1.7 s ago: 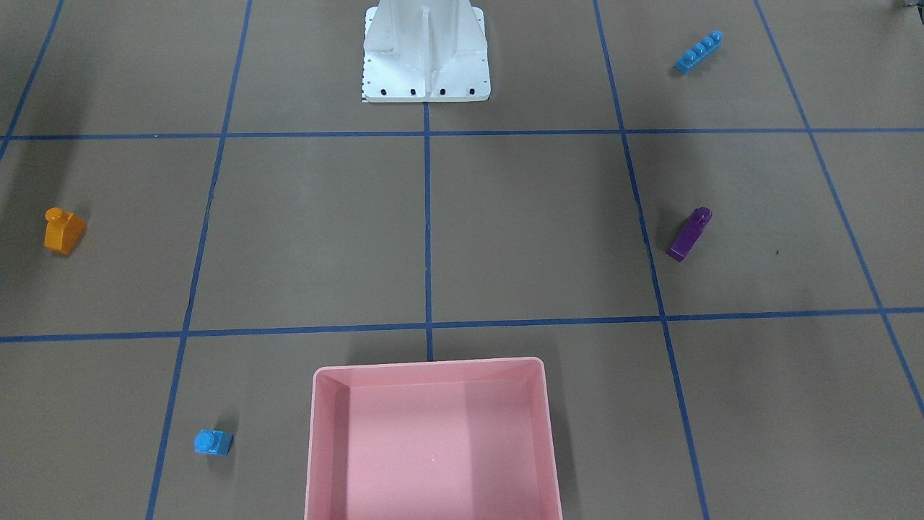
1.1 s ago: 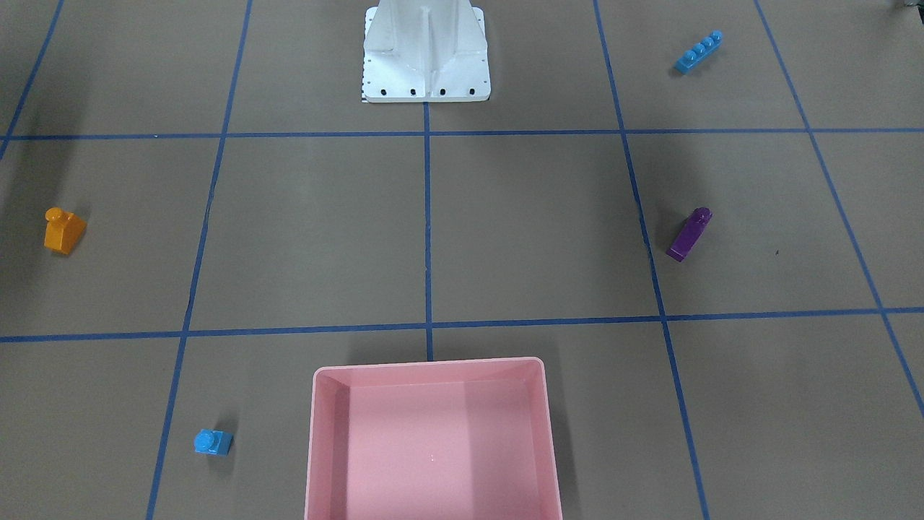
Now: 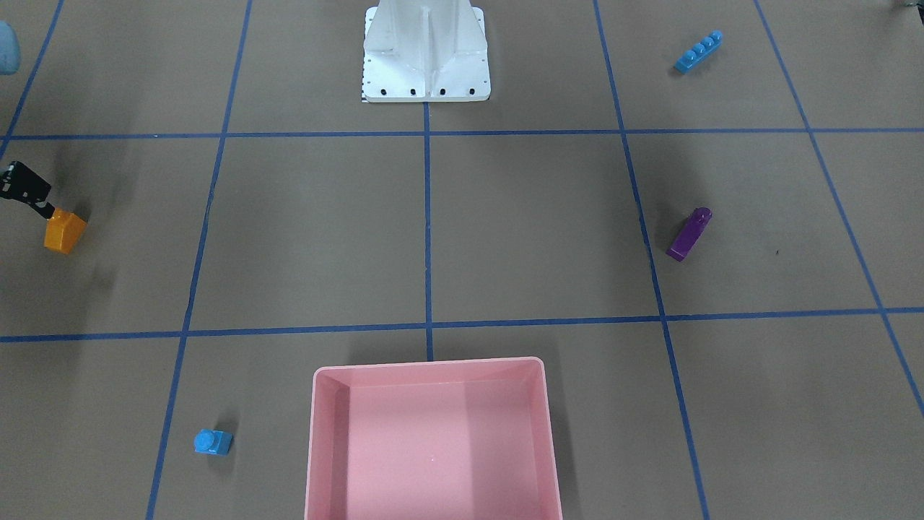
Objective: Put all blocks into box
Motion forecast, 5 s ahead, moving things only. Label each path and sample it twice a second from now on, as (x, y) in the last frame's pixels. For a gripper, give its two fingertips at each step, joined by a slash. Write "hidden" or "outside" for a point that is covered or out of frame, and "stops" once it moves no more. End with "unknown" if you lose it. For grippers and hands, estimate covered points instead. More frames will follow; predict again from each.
orange block: (64, 231) (64, 231) (69, 238) (75, 247) (106, 284) (178, 352) (264, 391) (350, 431) (369, 440) (373, 443) (375, 445)
robot's left gripper: outside outside outside outside outside outside outside outside outside/(914, 222) (861, 254)/(806, 224) (750, 250)/(701, 224)
robot's right gripper: (50, 215)/outside (78, 219)/(29, 217) (80, 221)/(39, 218) (80, 224)/(61, 223) (110, 262)/(89, 266) (210, 359)/(187, 362) (352, 442)/(326, 443) (379, 437)/(354, 437) (391, 437)/(329, 437) (348, 456)/(274, 455) (177, 390)/(99, 392)

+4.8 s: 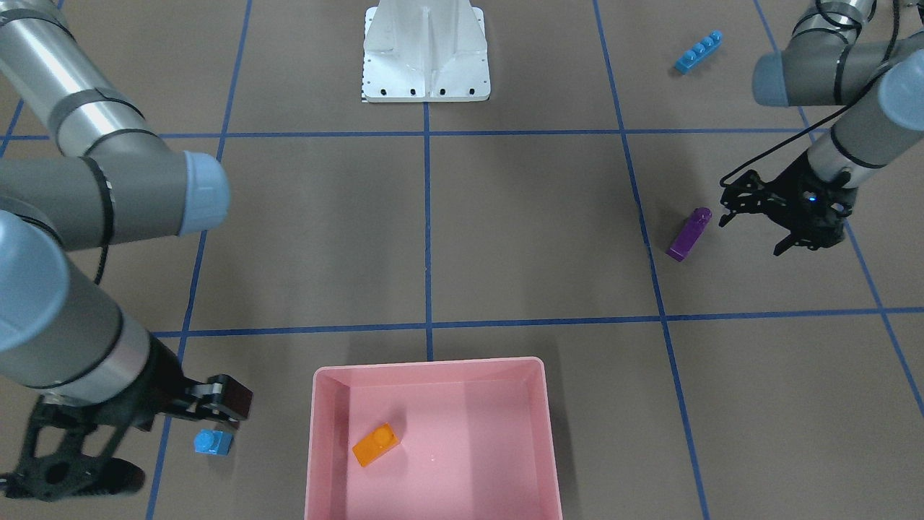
purple block: (689, 234) (689, 234) (689, 234) (677, 241) (655, 256) (613, 306) (559, 382) (527, 417) (508, 430) stops
robot's left gripper: (776, 253)/(725, 226) (728, 244)/(683, 219) (711, 240)/(671, 217) (695, 235)/(679, 227) (676, 245)/(657, 238) (616, 284)/(593, 281) (555, 371)/(529, 372) (527, 408)/(502, 411) (516, 411)/(486, 411) (528, 408)/(461, 404) (523, 405)/(457, 400)
robot's right gripper: (240, 422)/(161, 424) (126, 354)/(52, 357) (118, 350)/(44, 352) (119, 352)/(46, 353) (126, 359)/(53, 360) (129, 380)/(58, 383) (140, 380)/(70, 382) (155, 386)/(86, 390) (159, 389)/(90, 393) (182, 418)/(112, 420) (228, 446)/(163, 446)

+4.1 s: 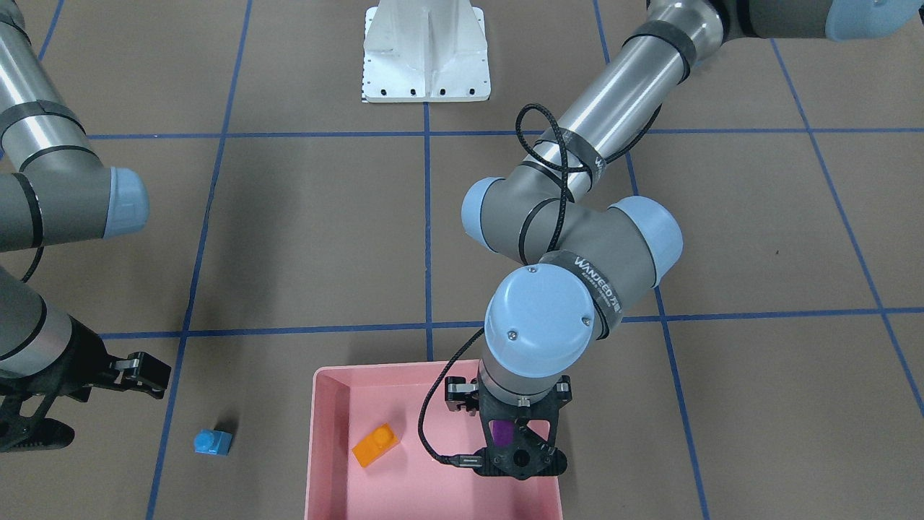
small blue block: (212, 442) (212, 442) (212, 442) (212, 445) (211, 450) (228, 497) (300, 502) (351, 506) (370, 494) (381, 481) (381, 481)
robot's left gripper: (522, 410)/(476, 409) (526, 408)/(459, 403) (523, 403)/(457, 398) (522, 399)/(457, 394) (520, 397)/(456, 391) (529, 396)/(466, 388) (574, 413)/(511, 398) (629, 415)/(565, 398) (713, 344)/(655, 326) (718, 225)/(668, 206) (696, 127)/(652, 107)
robot's right gripper: (161, 392)/(92, 395) (196, 427)/(126, 429) (233, 446)/(169, 445) (237, 441)/(186, 440) (227, 447)/(204, 446) (248, 498)/(223, 493) (322, 506)/(296, 498) (355, 496)/(288, 476) (277, 512)/(201, 500) (206, 502)/(129, 494) (134, 416)/(57, 413)

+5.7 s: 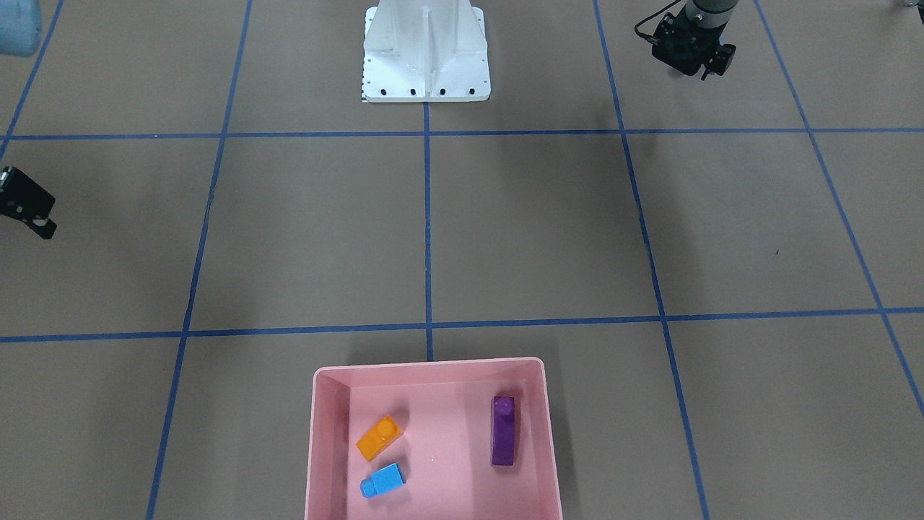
long blue block: hidden hidden (697, 52) (692, 54) (684, 58) (658, 80) (614, 135) (549, 226) (505, 330) (482, 429) (483, 455)
robot's left gripper: (702, 78)/(665, 58) (705, 65)/(671, 45) (707, 66)/(678, 47) (698, 62)/(687, 55) (689, 63)/(676, 56) (666, 82)/(650, 75) (626, 133)/(608, 126) (562, 222)/(540, 218) (500, 340)/(473, 340) (492, 429)/(465, 434) (510, 436)/(450, 437)
robot's right gripper: (50, 234)/outside (35, 186)/outside (37, 185)/outside (38, 185)/outside (39, 187)/outside (39, 194)/outside (39, 228)/outside (43, 250)/outside stops

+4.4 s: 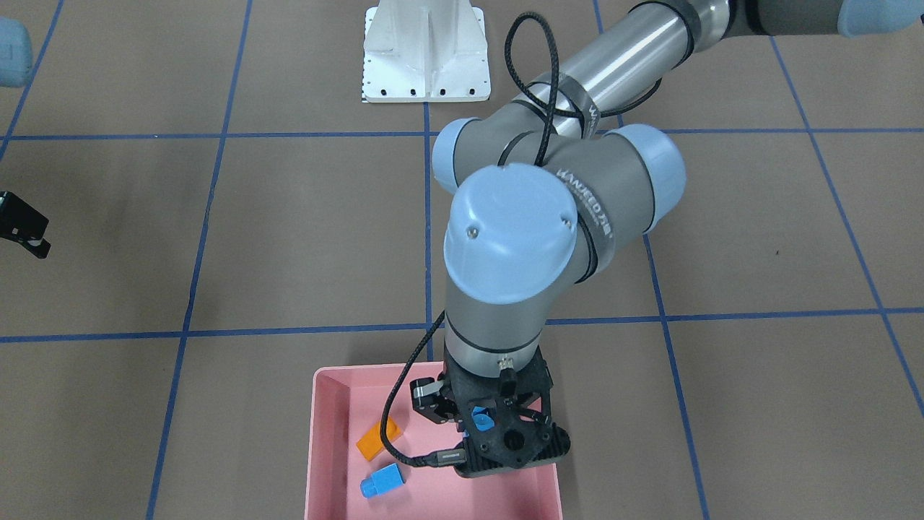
long blue block: (482, 425) (483, 451) (484, 475) stops
robot's left gripper: (489, 418)/(462, 422) (508, 437)/(456, 440) (520, 428)/(446, 421) (623, 410)/(551, 391) (833, 401)/(761, 366) outside/(902, 321) outside/(915, 294) outside/(913, 288) stops
robot's right gripper: (44, 253)/outside (45, 252)/outside (34, 247)/outside outside outside outside outside outside outside outside outside

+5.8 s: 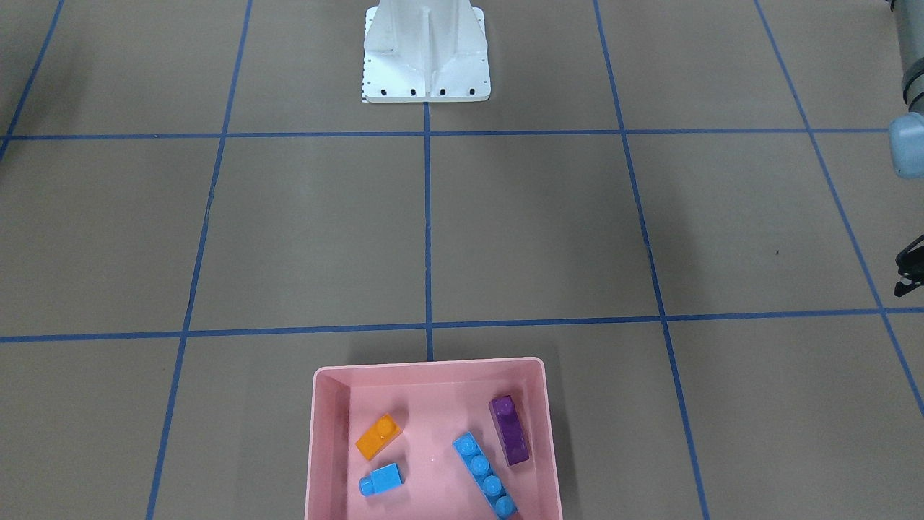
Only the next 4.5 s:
green block: hidden hidden (144, 441) (206, 466) (317, 480) (414, 445) stops
robot's left gripper: outside/(901, 293) outside/(880, 298) (913, 332)/(846, 309) (891, 335)/(825, 313) (880, 337)/(815, 314) (866, 335)/(803, 313) (866, 334)/(803, 313) (888, 317)/(828, 299) outside outside
robot's right gripper: outside outside (62, 376)/(37, 375) (230, 458)/(204, 454) (349, 470)/(324, 464) (444, 431)/(413, 423) (474, 421)/(411, 405) (346, 453)/(275, 443) (191, 449)/(115, 447) (28, 388)/outside

